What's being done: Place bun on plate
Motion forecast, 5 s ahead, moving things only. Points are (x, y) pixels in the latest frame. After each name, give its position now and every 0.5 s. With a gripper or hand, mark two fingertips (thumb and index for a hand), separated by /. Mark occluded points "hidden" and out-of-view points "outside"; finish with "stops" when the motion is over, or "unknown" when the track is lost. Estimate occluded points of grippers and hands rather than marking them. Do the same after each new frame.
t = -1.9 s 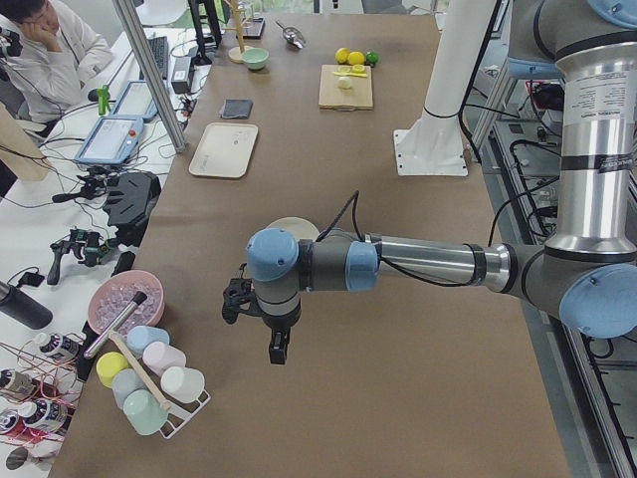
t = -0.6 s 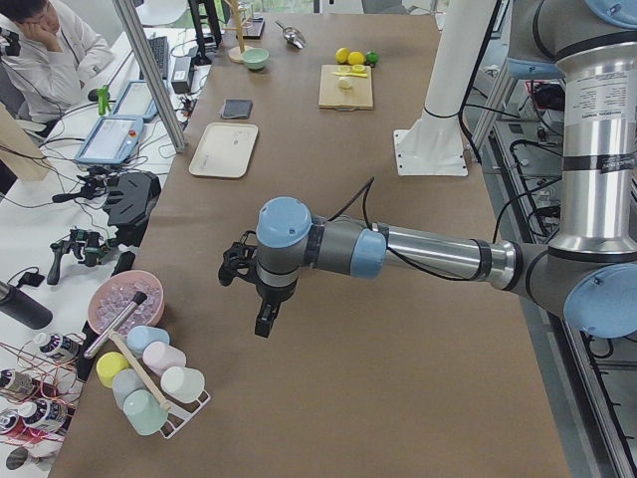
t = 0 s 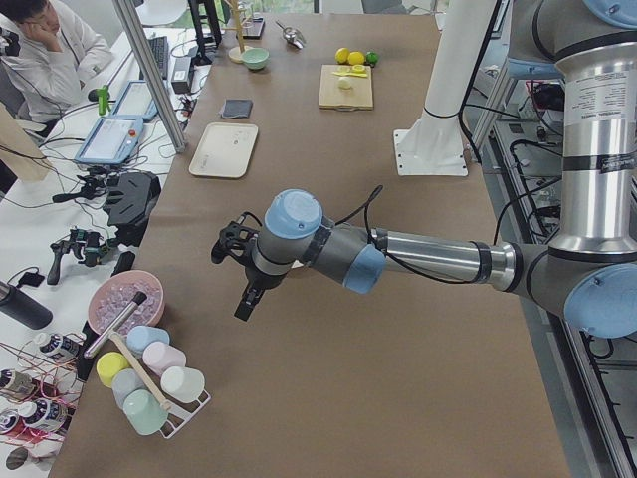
round cream plate: (292, 241) (292, 241) (292, 241) (292, 241) (292, 240) (294, 236) (297, 215) (302, 183) (307, 150) stops
robot's left gripper: (242, 314)/(260, 282) (255, 311)/(273, 283) (280, 293)/(293, 266) (285, 282)/(295, 257) (284, 277)/(292, 254) (288, 271)/(291, 260) (283, 237)/(284, 236) (294, 194)/(294, 193) (304, 171)/(304, 170) (308, 166)/(308, 165) (308, 166)/(309, 165)
robot's right gripper: (322, 0)/outside (323, 6)/outside (322, 25)/(321, 17) (320, 47)/(320, 39) (321, 59)/(322, 51) (326, 65)/(328, 57) (329, 70)/(331, 62) (337, 78)/(340, 69) (343, 85)/(346, 75) (344, 84)/(346, 75) (340, 87)/(342, 78)

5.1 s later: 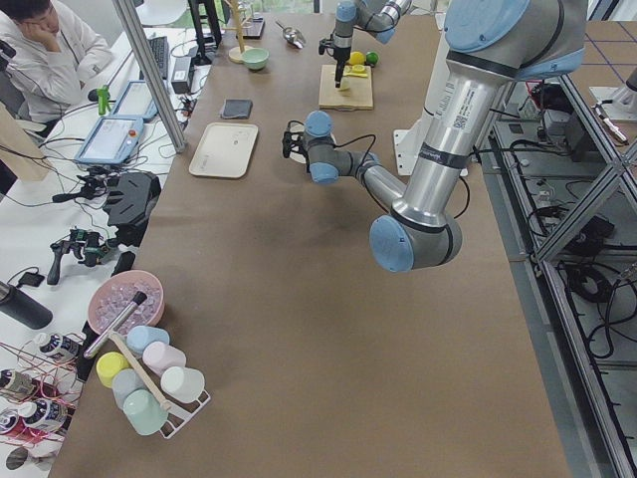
pale yellow bun: (343, 85) (344, 87) (345, 85) (344, 84) (339, 88) (333, 94) (320, 114) (309, 132) (307, 142) (305, 147) (303, 147)
robot's left gripper: (308, 166)/(309, 165) (308, 165)/(309, 164) (306, 173)/(308, 154) (276, 189)/(280, 167) (232, 233)/(244, 209) (204, 302)/(226, 275) (222, 369)/(244, 334) (231, 377)/(252, 342) (231, 377)/(252, 341) (232, 377)/(252, 342) (245, 377)/(259, 340)
robot's right gripper: (338, 89)/(341, 80) (338, 92)/(337, 82) (339, 89)/(338, 83) (341, 86)/(341, 84) (337, 88)/(337, 87) (327, 96)/(327, 95) (315, 115)/(315, 114) (303, 136)/(304, 134) (302, 152)/(306, 146) (298, 148)/(305, 135) (283, 118)/(290, 106)

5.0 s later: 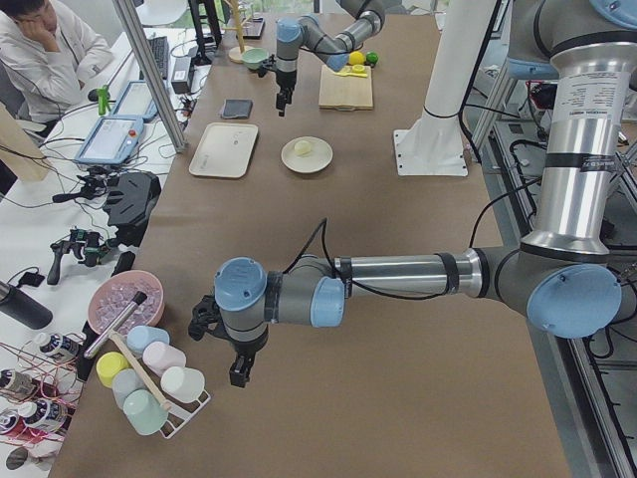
seated person's hand: (24, 28)/(20, 22) (31, 27)/(33, 18) (35, 26)/(38, 16) (37, 25)/(40, 15) (33, 26)/(34, 18) (30, 27)/(27, 20) stops
robot's left gripper: (245, 377)/(259, 340) (262, 349)/(267, 311) (263, 343)/(268, 306) (262, 343)/(268, 306) (263, 344)/(268, 307) (263, 344)/(268, 307) (261, 346)/(267, 309) stops
robot's right gripper: (283, 118)/(290, 106) (281, 84)/(285, 73) (294, 46)/(295, 35) (317, 18)/(317, 8) (333, 9)/(333, 0) (335, 8)/(336, 0) (336, 8)/(337, 0) (336, 5)/outside stops

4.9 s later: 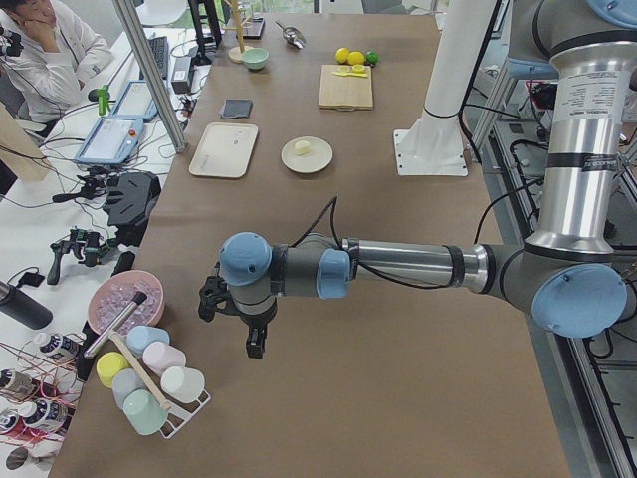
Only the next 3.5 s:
robot's right gripper: (334, 4)/outside (329, 2)/outside (323, 1)/outside stops

